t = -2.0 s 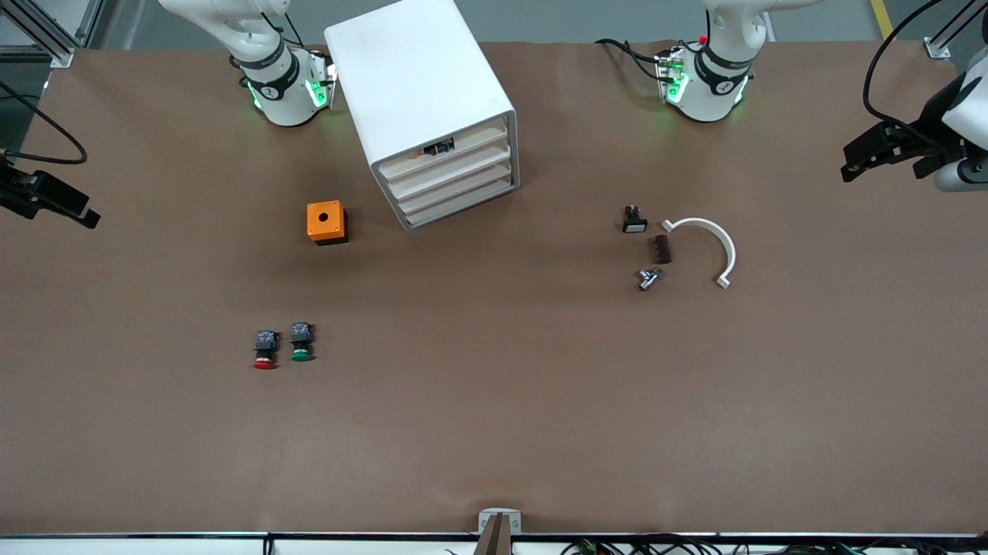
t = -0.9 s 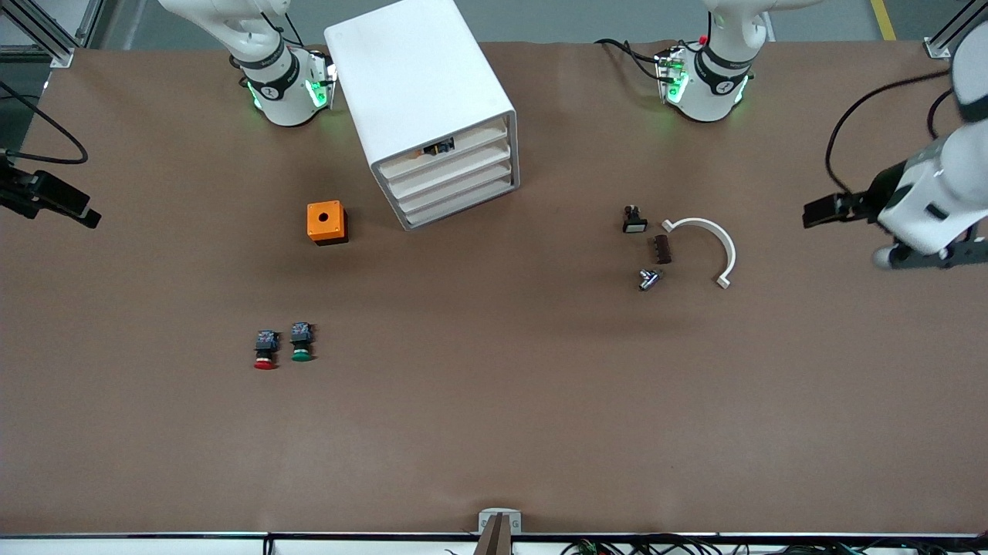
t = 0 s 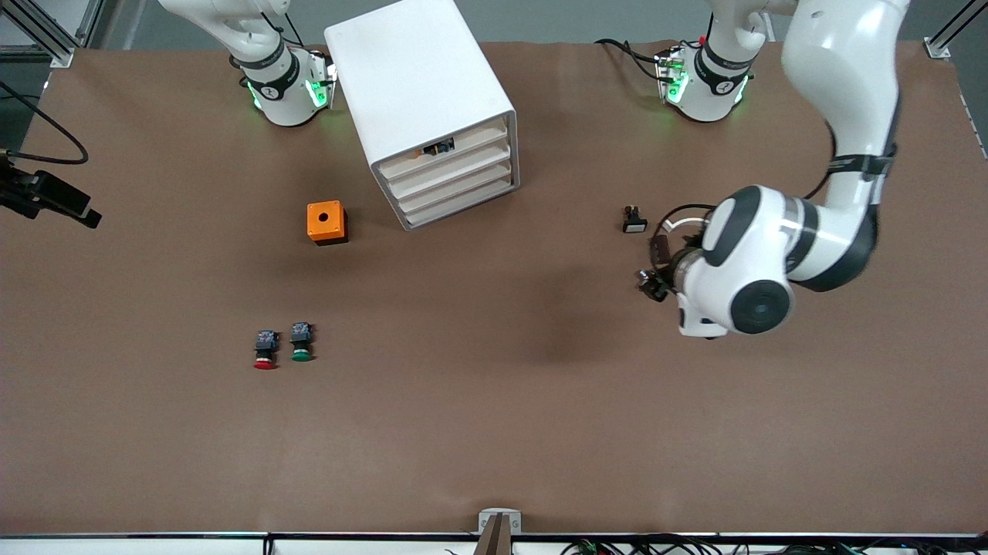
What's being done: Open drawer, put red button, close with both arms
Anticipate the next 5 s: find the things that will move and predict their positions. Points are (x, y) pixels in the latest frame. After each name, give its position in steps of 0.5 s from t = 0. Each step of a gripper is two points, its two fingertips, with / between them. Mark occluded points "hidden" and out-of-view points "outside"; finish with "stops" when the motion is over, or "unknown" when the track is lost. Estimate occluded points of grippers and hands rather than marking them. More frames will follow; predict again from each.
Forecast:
red push button: (265, 350) (265, 350) (265, 350) (265, 350) (265, 350) (265, 350) (265, 350) (265, 350) (259, 354) (252, 352) (271, 320)
white cabinet drawer: (437, 137) (437, 137) (437, 137) (437, 137) (437, 137) (437, 137) (445, 158) (464, 199) stops
robot's left gripper: (652, 273)/(687, 240) (592, 255)/(613, 217) (539, 226)/(541, 189) (508, 203)/(501, 176) (488, 180)/(482, 161) (472, 159)/(470, 153) (481, 181)/(480, 178) (504, 226)/(502, 220) (518, 251)/(510, 222) (583, 300)/(572, 264) (654, 311)/(651, 266)
robot's right gripper: (40, 214)/(96, 222) (41, 214)/(97, 222) (42, 214)/(98, 222) (98, 229)/(149, 237) (161, 284)/(208, 290) (217, 324)/(257, 329) (241, 334)/(277, 338) (249, 335)/(274, 338) (252, 338)/(268, 340) (246, 337)/(262, 340) (249, 304)/(266, 311)

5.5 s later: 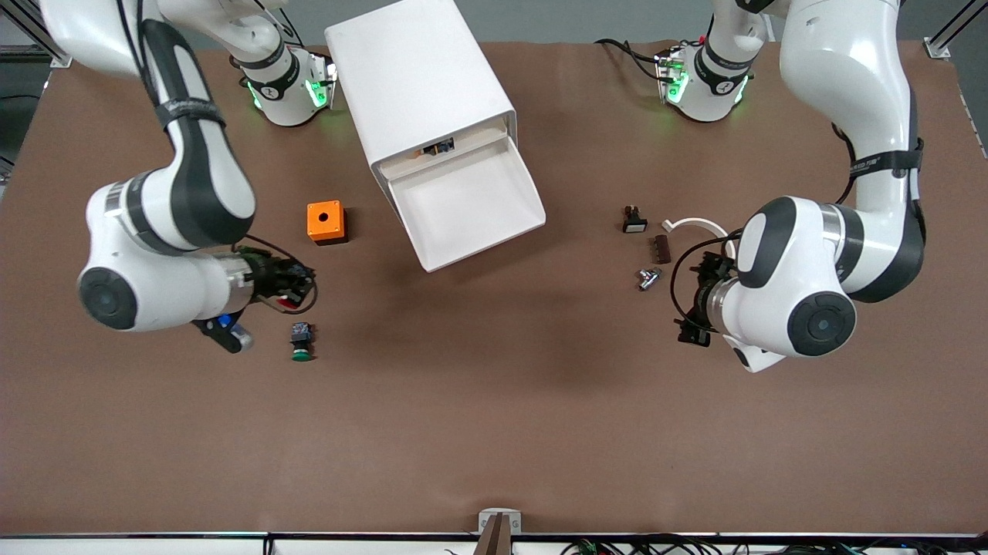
red push button: (290, 287) (349, 268) (409, 249) (466, 231) (466, 235) (466, 239) (459, 227) hidden hidden hidden hidden
white cabinet drawer: (465, 200) (465, 200) (465, 200) (465, 200) (465, 200) (465, 200) (459, 189) (447, 161) (437, 137) stops
robot's left gripper: (679, 318)/(693, 271) (678, 318)/(714, 280) (615, 315)/(658, 291) (567, 299)/(611, 282) (526, 298)/(569, 283) (485, 281)/(526, 267) (466, 258)/(506, 244) (439, 222)/(478, 207) (425, 193)/(463, 178) (444, 220)/(482, 205) (551, 305)/(592, 285)
robot's right gripper: (294, 264)/(311, 276) (400, 222)/(413, 239) (461, 208)/(469, 226) (477, 210)/(484, 227) (450, 211)/(468, 250) (333, 247)/(362, 286) (194, 265)/(238, 286) (95, 248)/(151, 254) (86, 216)/(145, 221) (75, 222)/(135, 227) (48, 223)/(114, 227)

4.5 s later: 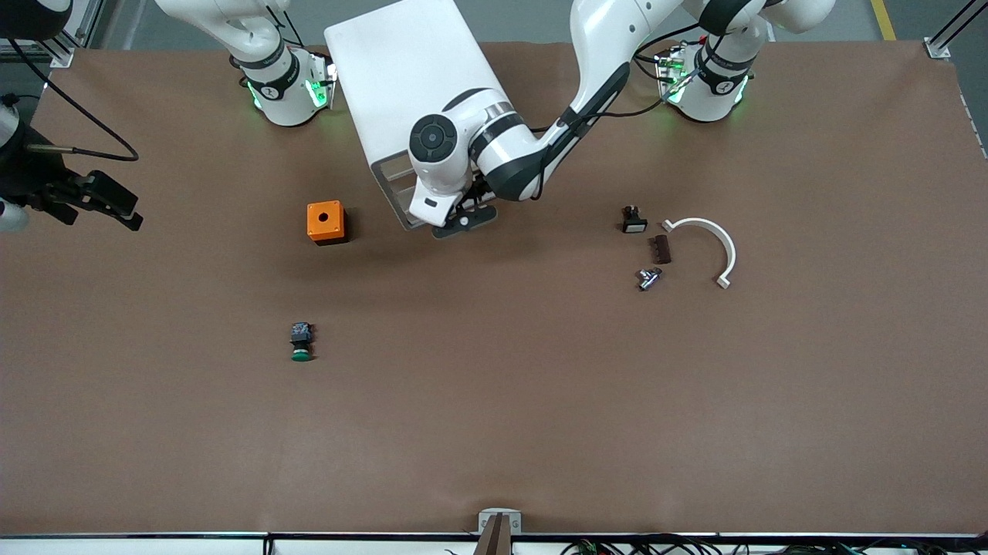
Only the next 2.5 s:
robot's left gripper: (439, 213)/(477, 199) (539, 300)/(580, 280) (686, 325)/(733, 303) (804, 291)/(861, 273) (842, 219)/(906, 208) (846, 186)/(910, 175)
robot's right gripper: (77, 221)/(137, 226) (49, 224)/(114, 228) (50, 221)/(115, 225) (47, 221)/(112, 225) (42, 222)/(106, 227) (49, 227)/(112, 232)

